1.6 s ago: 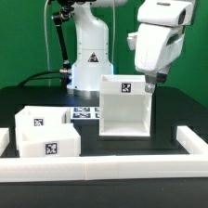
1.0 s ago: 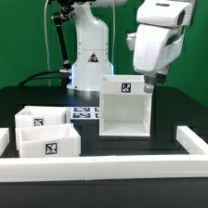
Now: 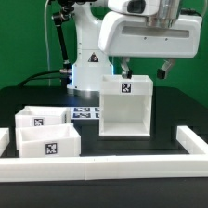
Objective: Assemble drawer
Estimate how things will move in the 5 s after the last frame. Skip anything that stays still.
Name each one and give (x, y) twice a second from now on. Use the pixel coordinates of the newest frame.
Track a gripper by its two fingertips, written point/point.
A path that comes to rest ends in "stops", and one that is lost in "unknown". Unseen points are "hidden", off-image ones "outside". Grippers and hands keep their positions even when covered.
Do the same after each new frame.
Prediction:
white drawer housing: (125, 105) (125, 105) (125, 105) (125, 105) (124, 105) (124, 107) (124, 117) (132, 126) (137, 124) (142, 122) (150, 121)
gripper: (131, 78)/(159, 78) (131, 70)/(160, 71) (133, 85)/(161, 85) (142, 85)/(152, 85) (146, 85)/(148, 85) (146, 86)/(148, 86) (149, 94)/(151, 94) (162, 103)/(164, 103) (164, 102)/(166, 102) (169, 104)/(171, 104) (170, 103)/(172, 104)

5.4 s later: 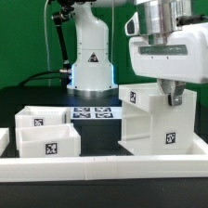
white drawer housing: (158, 121) (172, 125) stops
gripper: (173, 104)/(174, 104) (179, 110)/(180, 110) (180, 111)/(182, 111) (169, 100)/(189, 105) (158, 86)/(192, 86) (150, 86)/(189, 84) (142, 89)/(183, 83) (98, 90)/(130, 83) (82, 96)/(115, 89) (70, 120)/(101, 114) (60, 143)/(90, 137)

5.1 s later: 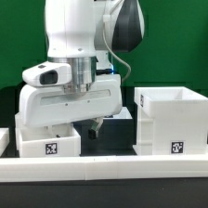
small white drawer: (48, 143) (48, 143) (54, 142) (57, 141) (76, 137) (91, 140) (98, 141) (108, 143) (118, 145) (125, 144) (127, 145)
gripper: (59, 145)/(89, 139) (63, 145)/(83, 141) (72, 143)/(74, 142) (76, 141)/(78, 141) (86, 134)/(88, 133) (91, 134)/(92, 133) (88, 135)/(88, 134) (91, 138)/(91, 137) (103, 140)/(103, 139) (108, 141)/(107, 140) (108, 142)/(108, 142)

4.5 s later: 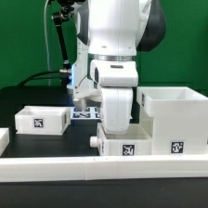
small white drawer: (125, 144) (127, 145) (129, 146) (127, 147) (127, 147) (127, 147) (127, 147) (127, 147) (127, 147) (136, 147) (143, 147)
gripper: (108, 141)/(107, 140) (108, 142)/(108, 142) (114, 142)/(114, 142) (114, 145)/(113, 140) (114, 132)/(111, 121) (92, 127)/(91, 115) (82, 140)/(80, 127) (89, 157)/(88, 141) (95, 158)/(94, 142) (104, 159)/(101, 143) (108, 159)/(103, 143)

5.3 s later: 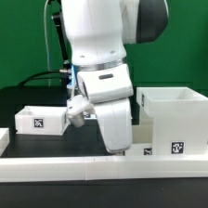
small white drawer: (147, 147) (150, 146) (152, 146) (152, 146) (153, 146) (159, 146) (165, 146) stops
gripper: (117, 159)/(111, 143) (120, 160)/(115, 144) (122, 161)/(113, 147) (124, 160)/(116, 146) (124, 160)/(117, 146) (124, 159)/(117, 145) (137, 158)/(129, 143) (122, 157)/(115, 141) (85, 149)/(85, 136) (76, 129)/(79, 117) (71, 131)/(82, 119)

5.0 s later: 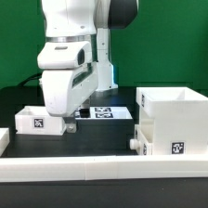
small white drawer: (43, 120) (43, 120) (43, 120) (43, 120) (43, 120) (43, 120) (43, 120) (44, 121) (45, 121) (56, 118) (62, 121)
gripper: (71, 131)/(82, 119) (44, 119)/(68, 112) (41, 113)/(70, 108) (40, 112)/(70, 110) (45, 116)/(72, 116) (45, 121)/(73, 121) (55, 124)/(77, 124) (65, 124)/(67, 124) (65, 124)/(67, 124) (82, 118)/(83, 117) (76, 123)/(78, 122)

